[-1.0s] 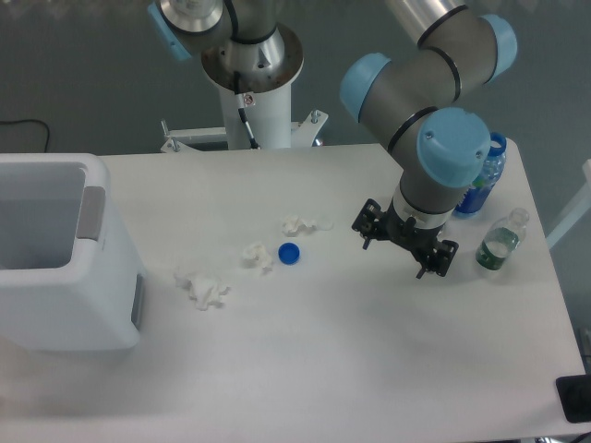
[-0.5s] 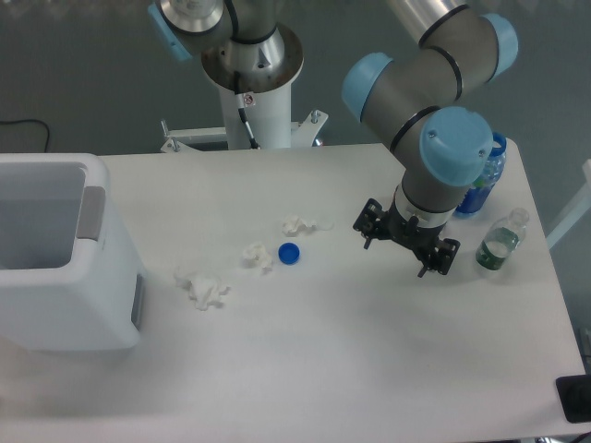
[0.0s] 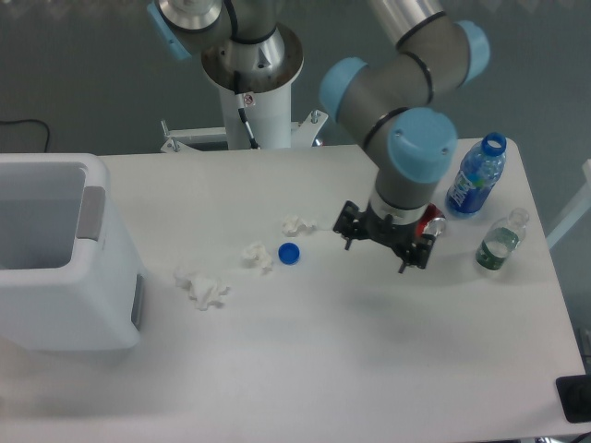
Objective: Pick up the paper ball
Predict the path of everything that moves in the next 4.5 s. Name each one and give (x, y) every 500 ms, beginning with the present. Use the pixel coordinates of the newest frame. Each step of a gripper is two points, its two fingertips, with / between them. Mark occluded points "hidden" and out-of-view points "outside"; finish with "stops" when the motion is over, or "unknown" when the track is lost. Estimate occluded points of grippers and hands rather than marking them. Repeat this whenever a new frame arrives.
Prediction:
large crumpled white paper ball: (202, 289) (202, 289) (202, 289) (202, 289) (202, 290) (199, 294) (204, 298) (235, 304) (299, 310) (343, 300)
gripper: (402, 267)/(353, 246) (338, 273)/(288, 255) (269, 288)/(224, 264) (229, 290)/(193, 259) (223, 297)/(189, 266) (212, 298)/(184, 271) (205, 291)/(193, 280) (226, 298)/(221, 293) (304, 300)/(296, 296) (356, 282)/(355, 281)

